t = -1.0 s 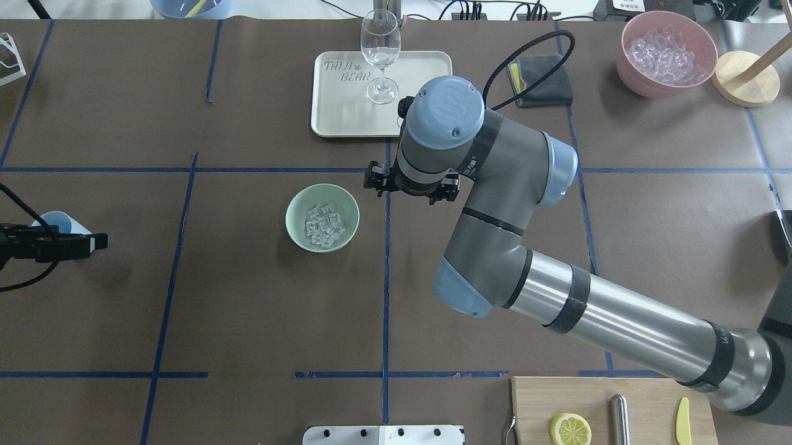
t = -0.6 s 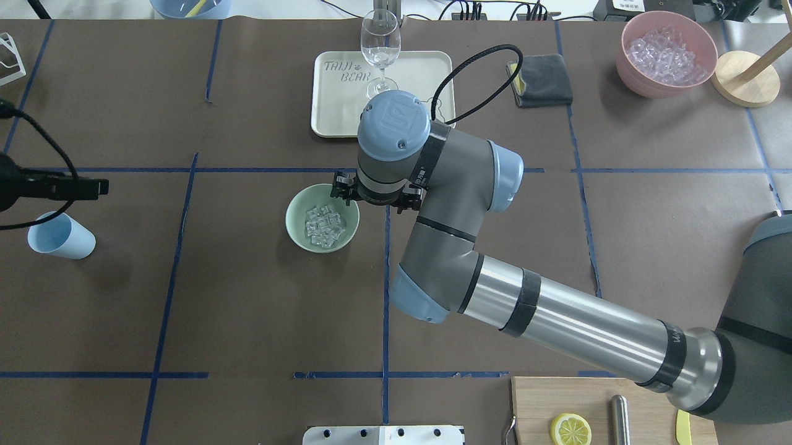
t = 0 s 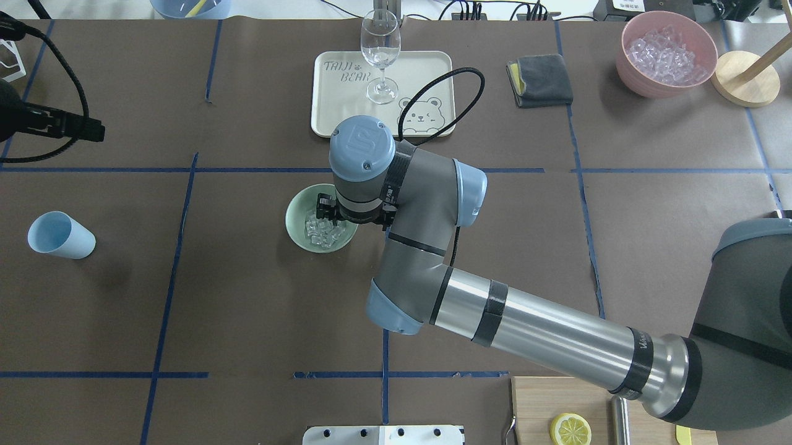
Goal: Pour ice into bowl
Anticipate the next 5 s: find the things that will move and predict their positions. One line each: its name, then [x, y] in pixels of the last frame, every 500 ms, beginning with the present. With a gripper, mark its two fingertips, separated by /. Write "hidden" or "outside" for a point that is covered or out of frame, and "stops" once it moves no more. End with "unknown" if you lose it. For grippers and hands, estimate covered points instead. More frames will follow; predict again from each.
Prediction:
green bowl with ice cubes: [323, 218] [335, 204] [348, 191] [388, 175] [523, 150] [657, 126] [685, 169] [703, 208] [701, 224] [695, 232] [695, 232]
robot's left gripper: [34, 120]/[97, 132] outside/[48, 108] outside outside outside outside stops
robot's right gripper: [338, 222]/[383, 225] [351, 229]/[367, 228] [353, 212]/[356, 212] [423, 174]/[425, 174] [582, 107]/[585, 107] [690, 131]/[692, 131] [712, 184]/[715, 184] [727, 216]/[729, 216] [724, 230]/[727, 231] [712, 233]/[726, 235] [719, 212]/[757, 213]

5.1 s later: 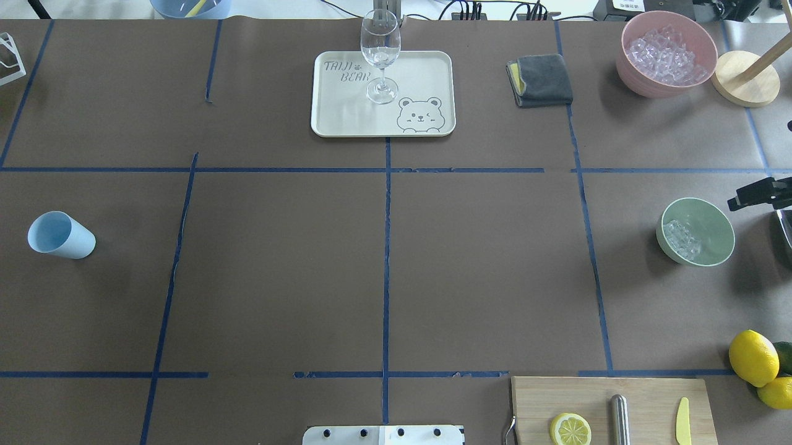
robot's right gripper: [732, 205]/[773, 204] outside outside outside outside outside outside outside stops

